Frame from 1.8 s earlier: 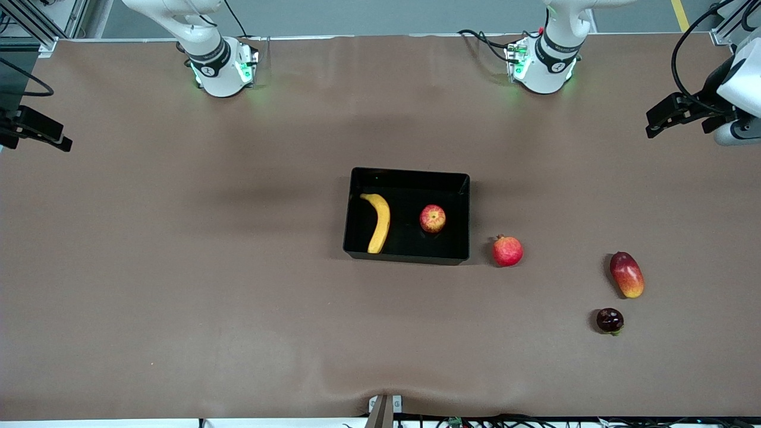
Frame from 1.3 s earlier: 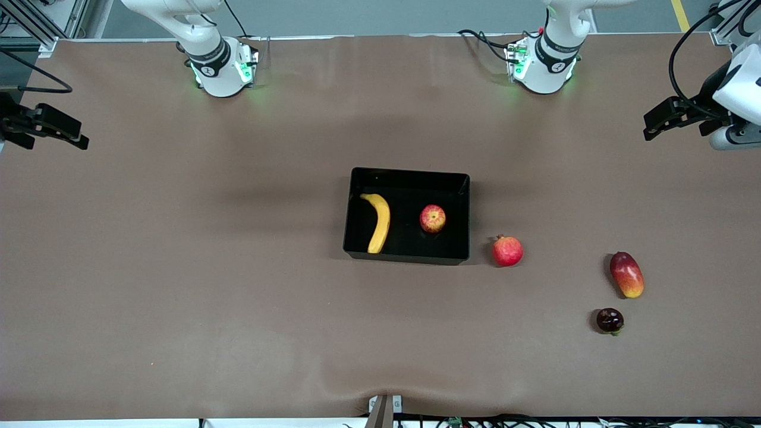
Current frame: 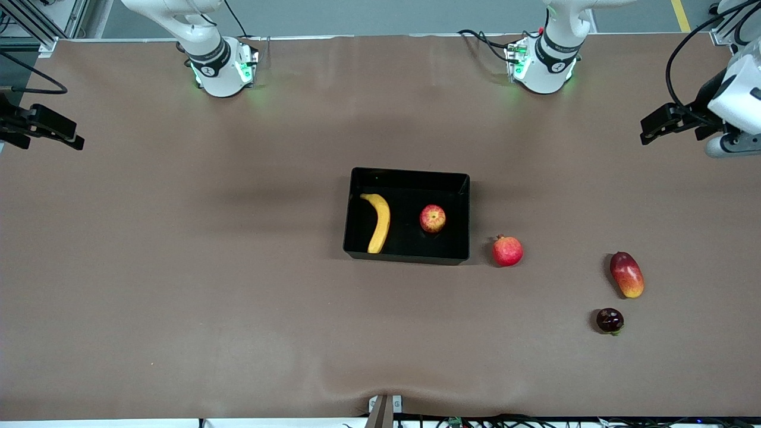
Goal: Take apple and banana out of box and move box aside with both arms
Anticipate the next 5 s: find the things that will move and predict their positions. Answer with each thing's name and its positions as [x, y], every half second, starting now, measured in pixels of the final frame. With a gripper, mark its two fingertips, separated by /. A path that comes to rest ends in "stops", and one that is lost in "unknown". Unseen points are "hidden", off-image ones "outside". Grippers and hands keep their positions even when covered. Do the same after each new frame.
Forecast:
red-yellow apple: [433, 218] [433, 218] [433, 218] [433, 218] [433, 218] [433, 220] [460, 227] [548, 252] [578, 269] [572, 292] [573, 295]
robot's left gripper: [644, 141]/[694, 136] [599, 160]/[646, 159] [505, 181]/[545, 178] [437, 199]/[470, 193] [418, 213]/[446, 202] [420, 219]/[442, 210] [427, 218]/[451, 208] [530, 246]/[556, 238] [563, 265]/[586, 260] [558, 288]/[580, 283] [560, 298]/[586, 292]
robot's right gripper: [31, 144]/[81, 145] [31, 144]/[81, 145] [28, 146]/[78, 147] [25, 149]/[75, 150] [25, 149]/[75, 151] [25, 149]/[75, 151] [25, 149]/[75, 151] [25, 150]/[76, 151] [30, 154]/[79, 155] [21, 158]/[71, 160] [31, 151]/[80, 153]

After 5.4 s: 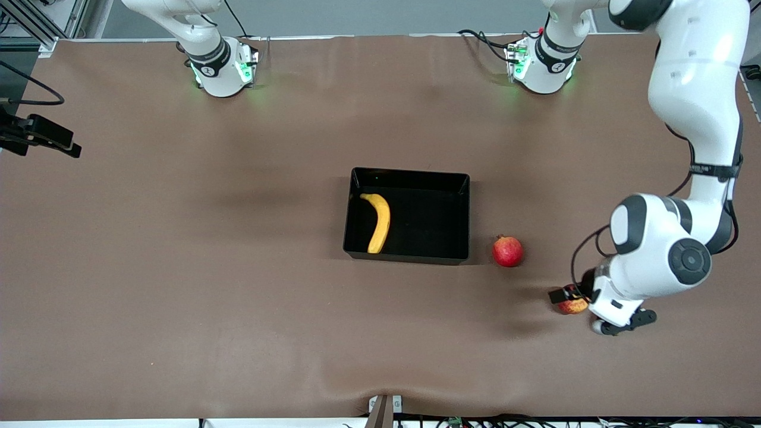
robot's left gripper: [553, 298]/[585, 290] [475, 266]/[507, 253] [422, 242]/[453, 229] [408, 231]/[439, 222] [393, 230]/[423, 224] [385, 225]/[416, 220] [390, 232]/[421, 231] [398, 233]/[430, 233] [388, 229]/[419, 229] [375, 219]/[406, 220] [372, 215]/[402, 216]
robot's right gripper: [28, 151]/[78, 153] [22, 151]/[71, 154] [22, 152]/[71, 154] [22, 152]/[71, 154] [21, 154]/[70, 157] [55, 168]/[100, 168] [143, 207]/[180, 203] [190, 228]/[224, 223] [217, 245]/[250, 240] [241, 251]/[274, 250] [262, 246]/[296, 244]

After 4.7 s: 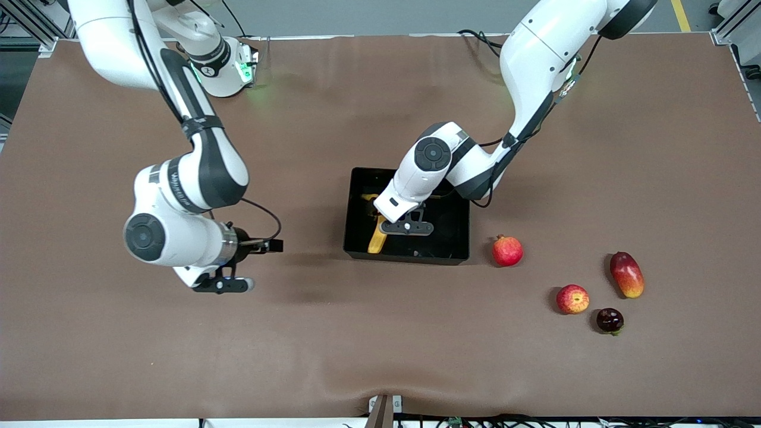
yellow banana: [379, 221] [379, 221] [379, 221] [379, 221] [377, 224] [382, 233] [471, 264] [572, 267] [566, 256] [557, 249] [554, 251]
robot's left gripper: [374, 218]/[405, 219] [371, 214]/[402, 215] [369, 212]/[399, 214] [370, 208]/[390, 210] [374, 215]/[388, 215] [381, 218]/[396, 218] [468, 251]/[485, 248] [571, 256]/[587, 254] [565, 246]/[579, 245] [555, 239]/[569, 239] [552, 243]/[567, 243]
robot's right gripper: [247, 248]/[280, 247] [265, 248]/[298, 246] [283, 242]/[316, 242] [293, 242]/[324, 242] [296, 239]/[328, 239] [303, 234]/[335, 234] [312, 232]/[344, 231] [330, 228]/[361, 225] [338, 227]/[368, 224] [346, 229]/[362, 228] [352, 232]/[352, 232]

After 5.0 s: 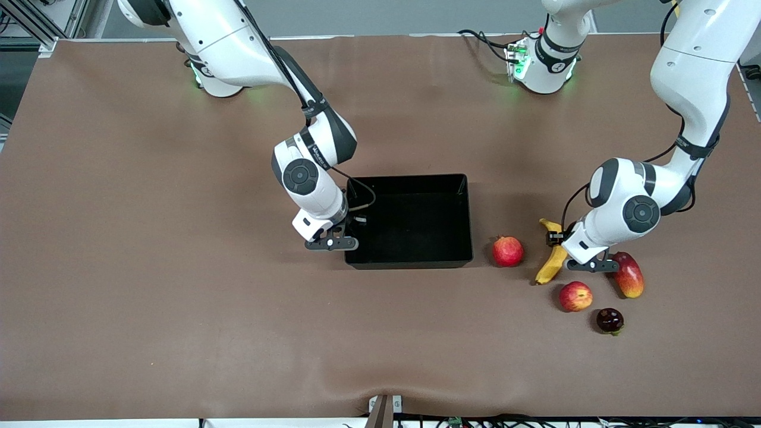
black box: [408, 221] [352, 240] [296, 260] [219, 266] [170, 257] stops
robot's left gripper: [552, 243]/[568, 244] [593, 262]/[631, 260] [659, 234]/[711, 229] [654, 164]/[709, 158] [622, 144]/[675, 141] [622, 126]/[673, 121] [627, 130]/[677, 123] [633, 134]/[681, 126] [641, 138]/[689, 129] [634, 154]/[682, 146] [637, 155]/[685, 147]
robot's right gripper: [351, 232]/[352, 232] [323, 245]/[325, 245] [249, 265]/[250, 265] [160, 274]/[161, 274] [113, 262]/[114, 262] [119, 265]/[120, 265] [117, 265]/[125, 265] [100, 267]/[127, 268] [78, 280]/[110, 278] [81, 243]/[120, 242] [52, 190]/[94, 191]

